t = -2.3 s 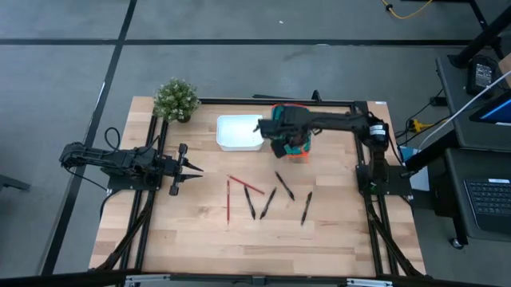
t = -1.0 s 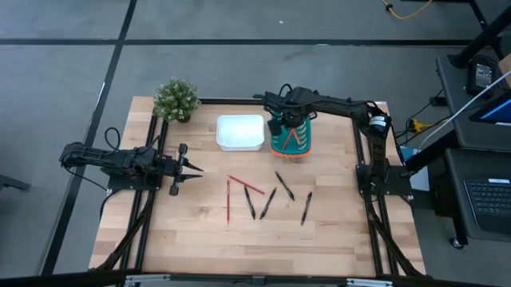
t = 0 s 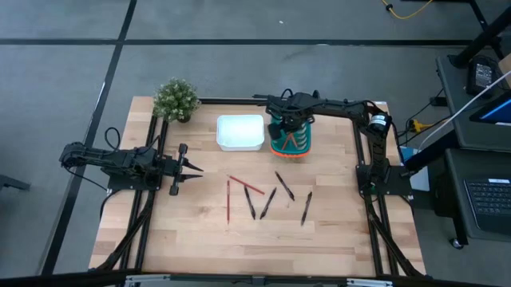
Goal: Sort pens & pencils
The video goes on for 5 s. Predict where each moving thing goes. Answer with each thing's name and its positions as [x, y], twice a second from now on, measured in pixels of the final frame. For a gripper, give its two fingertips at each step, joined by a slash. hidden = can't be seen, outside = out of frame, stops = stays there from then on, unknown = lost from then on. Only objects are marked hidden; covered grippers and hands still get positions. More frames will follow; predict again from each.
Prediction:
robot's right gripper: [288, 131]/[289, 130] [286, 130]/[289, 128] [281, 132]/[284, 131] [263, 181]/[266, 179] [250, 183]/[251, 180] [248, 182]/[249, 179] [256, 184]/[258, 182] [255, 190]/[257, 187] stops

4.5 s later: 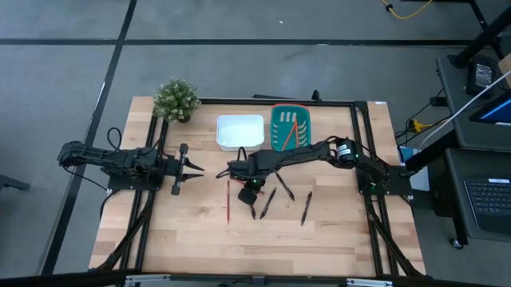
robot's right gripper: [252, 190]/[254, 187] [252, 191]/[254, 188] [252, 191]/[253, 188] [252, 190]/[253, 188] [252, 189]/[252, 189] [253, 184]/[253, 184] [258, 182]/[258, 181] [261, 185]/[262, 184] [262, 182]/[262, 181] [254, 189]/[256, 186] [257, 193]/[260, 188]

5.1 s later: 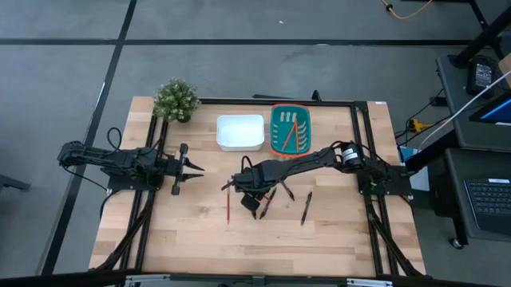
red pencil: [252, 189] [252, 189] [252, 189] [252, 189] [252, 189] [254, 188] [265, 175] [281, 153] [288, 136] stops
robot's right gripper: [256, 193]/[259, 188] [256, 193]/[259, 189] [256, 193]/[258, 189] [255, 195]/[258, 190] [256, 193]/[257, 192] [257, 193]/[258, 192] [265, 179]/[265, 178] [284, 154]/[284, 153] [291, 136]/[291, 135] [292, 140]/[293, 140] [287, 140]/[288, 139]

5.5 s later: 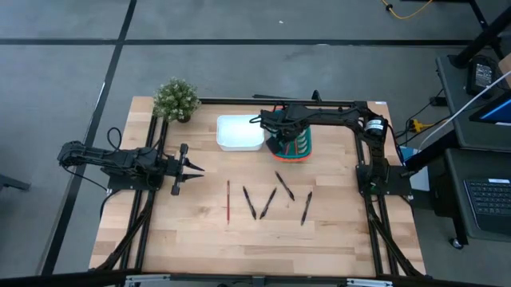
robot's left gripper: [205, 171]/[204, 175] [205, 171]/[204, 175] [205, 171]/[204, 175] [205, 172]/[204, 176] [205, 177]/[204, 180] [202, 189]/[200, 193] [199, 186]/[197, 190] [200, 185]/[198, 189] [200, 182]/[199, 186] [205, 184]/[203, 188] [216, 189]/[215, 192]
robot's right gripper: [286, 139]/[288, 137] [282, 125]/[284, 124] [262, 160]/[264, 158] [238, 192]/[239, 191] [226, 195]/[227, 193] [218, 195]/[218, 192] [206, 194]/[206, 191] [212, 164]/[213, 161] [234, 172]/[236, 170] [257, 162]/[259, 160] [263, 141]/[265, 139]

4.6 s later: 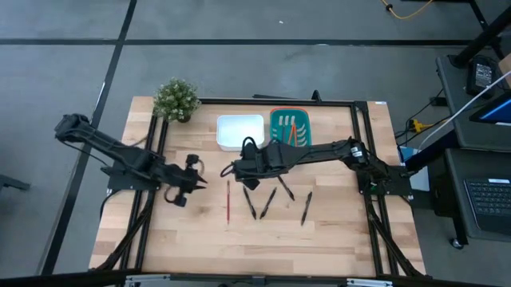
robot's left gripper: [207, 183]/[206, 187] [217, 191]/[216, 195] [223, 195]/[221, 198] [226, 197]/[223, 199] [229, 195]/[226, 197] [231, 196]/[227, 197] [231, 198]/[228, 200] [233, 202]/[230, 204] [231, 203]/[228, 204] stops
robot's right gripper: [258, 161]/[260, 158] [268, 134]/[270, 131] [272, 125]/[274, 123] [271, 125]/[274, 122] [266, 121]/[269, 118] [266, 118]/[268, 116] [262, 117]/[264, 114] [259, 116]/[261, 114] [254, 108]/[256, 105] stops

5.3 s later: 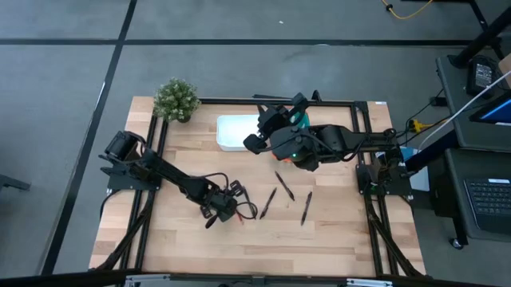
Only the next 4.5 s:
red pencil: [232, 205] [228, 209] [240, 201] [246, 200] [247, 200] [247, 200] [247, 199] [249, 201] [246, 207] [240, 215]
robot's left gripper: [229, 203]/[229, 204] [228, 205]/[228, 205] [230, 205]/[230, 205] [233, 199]/[232, 199] [240, 184]/[237, 187] [242, 183]/[239, 185] [239, 187]/[237, 189] [237, 190]/[236, 191] [231, 198]/[230, 199] [225, 207]/[225, 208]
robot's right gripper: [258, 104]/[261, 101] [272, 107]/[275, 105] [280, 112]/[283, 110] [280, 114]/[283, 112] [280, 114]/[283, 112] stops

